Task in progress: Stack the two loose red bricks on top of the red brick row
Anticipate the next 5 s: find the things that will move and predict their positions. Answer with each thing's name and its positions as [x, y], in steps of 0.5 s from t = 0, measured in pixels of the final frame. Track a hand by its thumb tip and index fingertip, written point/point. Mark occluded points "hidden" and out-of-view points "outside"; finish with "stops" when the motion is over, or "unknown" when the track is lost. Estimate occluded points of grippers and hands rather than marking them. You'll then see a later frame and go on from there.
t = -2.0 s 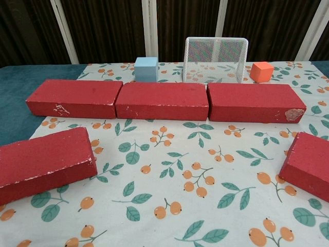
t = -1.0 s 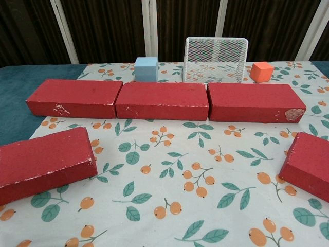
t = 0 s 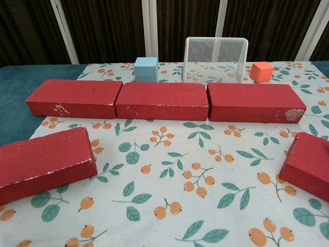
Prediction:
red brick: [312, 164] [312, 164] [312, 163] [312, 162] [312, 162] [306, 135] [291, 88] [251, 56] [224, 66] [212, 76] [208, 82]
right robot hand: outside outside outside outside outside outside [289, 100]/[271, 46] [243, 73]/[224, 29] [215, 81]/[197, 44] [205, 90]/[187, 56] [202, 96]/[184, 62]

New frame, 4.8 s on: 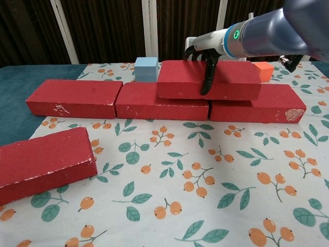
red brick: [209, 80] [208, 84] [207, 85] [206, 87] [206, 87] [206, 87] [207, 87] [208, 87] stops
right robot hand: [203, 94]/[185, 60] [202, 98]/[184, 64] [201, 99]/[183, 66] [200, 100]/[183, 67] [200, 100]/[182, 67] [200, 100]/[183, 68] [200, 100]/[183, 68] [202, 100]/[185, 68] [204, 100]/[186, 66] [205, 92]/[186, 57] [222, 83]/[202, 42]

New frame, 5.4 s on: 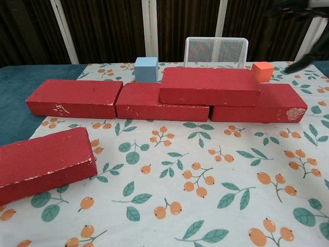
left robot hand: outside outside outside [1, 145]/[31, 89] [21, 171]/[50, 114] [25, 187]/[51, 130] [25, 192]/[51, 134] [26, 184]/[50, 128] [20, 184]/[44, 128] [17, 188]/[42, 132] [17, 189]/[41, 134]

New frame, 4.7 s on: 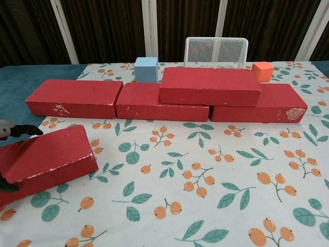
chipped red brick: [44, 163] [44, 163] [43, 158] [44, 138] [55, 76] [69, 48] [86, 60] [94, 69] [101, 74] [107, 78] [112, 81]
left robot hand: [18, 189]/[42, 134] [16, 189]/[40, 134] [16, 184]/[38, 131] [18, 162]/[39, 111] [38, 92]/[65, 48] [60, 58]/[87, 24] [77, 69]/[102, 39] [84, 78]/[110, 50] [90, 83]/[116, 53] [97, 86]/[122, 57] [101, 89]/[128, 61]

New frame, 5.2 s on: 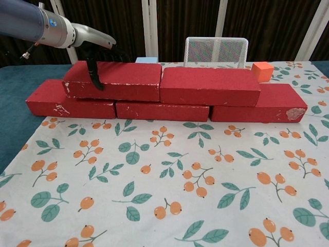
chipped red brick: [113, 81] [114, 83] [115, 85] [115, 85] [114, 84] [117, 84] stops
left robot hand: [102, 90]/[130, 62] [104, 91]/[131, 64] [105, 93]/[132, 66] [104, 92]/[131, 66] [104, 92]/[131, 66] [107, 92]/[133, 66] [107, 93]/[133, 67] [107, 93]/[134, 66] stops

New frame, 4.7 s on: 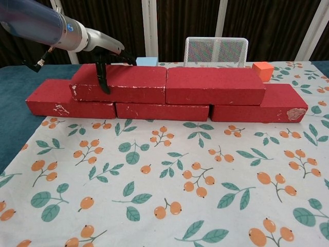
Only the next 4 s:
left robot hand: [109, 93]/[136, 66] [109, 94]/[136, 66] [111, 93]/[137, 66] [111, 88]/[136, 57] [109, 78]/[134, 44] [63, 72]/[91, 42] [42, 87]/[72, 60] [46, 100]/[76, 73] [53, 105]/[83, 77]

